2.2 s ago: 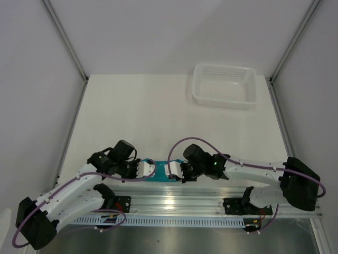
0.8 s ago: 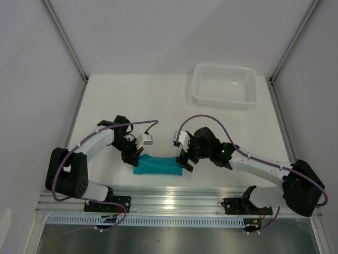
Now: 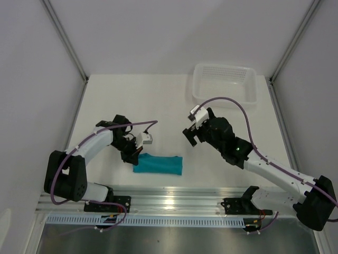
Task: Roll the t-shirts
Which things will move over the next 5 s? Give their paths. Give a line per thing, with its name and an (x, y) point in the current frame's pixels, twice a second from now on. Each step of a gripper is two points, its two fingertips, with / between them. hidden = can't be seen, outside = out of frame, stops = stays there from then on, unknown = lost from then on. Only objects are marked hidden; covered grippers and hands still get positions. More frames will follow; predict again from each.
teal t-shirt: (157, 164) (157, 164) (157, 164) (157, 165) (156, 171) stops
robot's left gripper: (137, 164)/(137, 164) (138, 164)/(138, 164) (138, 165)/(138, 165) (138, 165)/(138, 165) (135, 172)/(135, 172) (138, 168)/(139, 169) (136, 155)/(139, 160) (140, 158)/(140, 158) (140, 156)/(142, 160) (150, 157)/(151, 165) (147, 164)/(148, 165)
robot's right gripper: (186, 132)/(200, 119) (179, 172)/(188, 157) (176, 171)/(179, 164) (174, 171)/(177, 166) (175, 176)/(175, 176) (178, 171)/(179, 171) (177, 169)/(177, 169) (176, 168)/(176, 168) stops

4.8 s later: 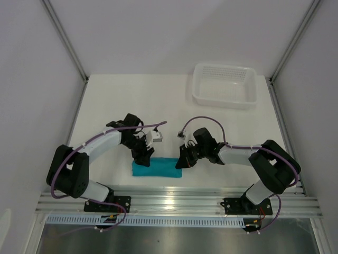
teal t-shirt: (157, 167) (155, 170) (154, 171) (155, 168) (155, 167) (154, 166) (154, 164) (153, 163) (152, 162) (152, 160) (153, 157)
robot's left gripper: (147, 157)/(149, 166) (145, 169)/(145, 169) (144, 166)/(144, 166) (144, 164)/(144, 164) (144, 163)/(144, 163) (144, 162)/(144, 163) (143, 161)/(143, 162) (142, 161)/(143, 162) (141, 160)/(142, 162) (141, 160)/(142, 162) (138, 151)/(141, 159)
robot's right gripper: (176, 167)/(176, 166) (175, 171)/(175, 171) (175, 168)/(175, 168) (179, 161)/(184, 158) (165, 167)/(165, 167) (160, 164)/(160, 164) (159, 160)/(159, 160) (157, 157)/(157, 157) (156, 153)/(156, 153) (154, 152)/(154, 152) (156, 146)/(156, 146)

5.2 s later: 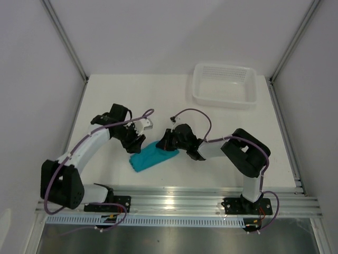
teal t-shirt: (153, 156) (152, 157) (152, 158) (153, 158) (153, 157) (153, 157) (152, 158) (151, 158) (149, 159) (146, 157) (145, 156)
robot's left gripper: (137, 145)/(140, 152) (140, 156)/(141, 158) (138, 159)/(139, 160) (138, 158)/(139, 160) (138, 158)/(139, 159) (137, 156)/(138, 159) (130, 154)/(134, 159) (127, 157)/(132, 161) (129, 159)/(129, 159) (126, 159)/(126, 159) (125, 154)/(126, 155)
robot's right gripper: (157, 145)/(157, 145) (155, 148)/(155, 148) (157, 150)/(157, 150) (155, 141)/(155, 141) (159, 142)/(159, 142) (165, 142)/(165, 142) (167, 146)/(167, 146) (165, 139)/(169, 138) (166, 144)/(172, 142) (159, 148)/(164, 142) (150, 148)/(152, 140)

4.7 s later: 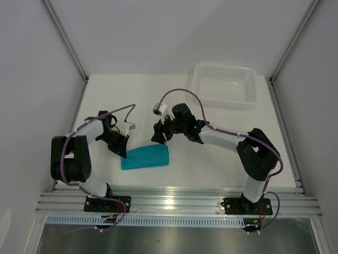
robot's left gripper: (125, 156)/(126, 157) (125, 153)/(126, 154) (125, 151)/(126, 151) (125, 148)/(126, 149) (123, 143)/(126, 145) (118, 139)/(121, 141) (120, 140)/(123, 141) (126, 133)/(130, 136) (130, 133)/(134, 137) (134, 137)/(134, 137) (133, 143)/(133, 143)
robot's right gripper: (152, 140)/(157, 132) (148, 149)/(151, 141) (144, 151)/(147, 144) (146, 153)/(147, 152) (146, 154)/(147, 153) (148, 148)/(148, 148) (150, 144)/(150, 144) (154, 144)/(160, 141) (162, 147)/(169, 142) (163, 153)/(166, 151) (169, 150)/(169, 150)

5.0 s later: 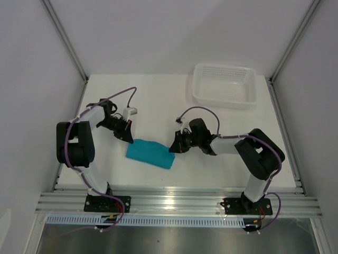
teal t-shirt: (151, 153) (151, 153) (151, 153) (151, 154) (151, 154) (153, 154) (156, 150) (164, 134) (181, 101) (203, 83) (207, 85)
robot's left gripper: (133, 142)/(133, 142) (132, 146)/(134, 147) (126, 145)/(131, 146) (128, 151)/(133, 153) (133, 154)/(133, 154) (135, 154)/(135, 154) (136, 151)/(136, 151) (142, 138)/(142, 138) (161, 101)/(161, 101) (188, 80)/(188, 80) (196, 83)/(196, 83)
robot's right gripper: (169, 150)/(169, 150) (168, 142)/(176, 141) (171, 149)/(181, 150) (165, 151)/(175, 152) (168, 152)/(171, 153) (171, 152)/(172, 152) (172, 147)/(173, 147) (180, 135)/(181, 135) (202, 97)/(203, 97) (220, 81)/(221, 81) (220, 84)/(221, 84)

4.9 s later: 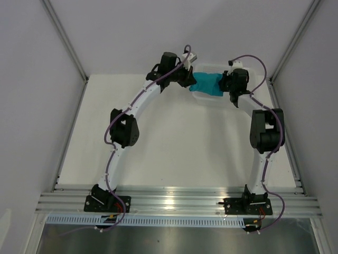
teal t-shirt: (208, 84) (204, 94) (202, 101) (215, 98) (215, 104) (214, 107) stops
white plastic basket: (224, 86) (223, 87) (221, 96) (220, 97) stops
robot's left gripper: (196, 82)/(196, 82) (193, 93)/(193, 93) (191, 100)/(191, 100) (202, 98)/(202, 98) (200, 102)/(201, 103) (198, 101)/(202, 103) (194, 96)/(199, 99) (193, 94)/(199, 97) (191, 90)/(197, 93) (189, 90)/(195, 93) (180, 90)/(189, 96)
robot's right gripper: (220, 83)/(221, 83) (215, 97)/(216, 97) (214, 102)/(215, 102) (233, 99)/(234, 99) (232, 104)/(232, 104) (229, 107)/(230, 107) (231, 107)/(232, 107) (233, 101)/(241, 101) (223, 101)/(223, 101) (231, 104)/(231, 104) (234, 92)/(240, 93)

